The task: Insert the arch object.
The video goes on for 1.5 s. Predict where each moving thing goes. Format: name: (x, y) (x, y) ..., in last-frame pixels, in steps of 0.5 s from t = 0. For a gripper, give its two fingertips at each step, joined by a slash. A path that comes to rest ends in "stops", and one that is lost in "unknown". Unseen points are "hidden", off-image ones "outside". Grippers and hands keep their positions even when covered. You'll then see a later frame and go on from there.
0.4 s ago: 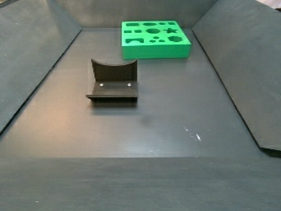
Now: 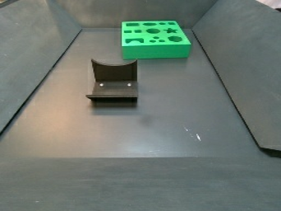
green arch peg: hidden (144, 4) (140, 14) (135, 25)
robot gripper: outside outside (129, 12)/(151, 10) (124, 23)/(145, 21)

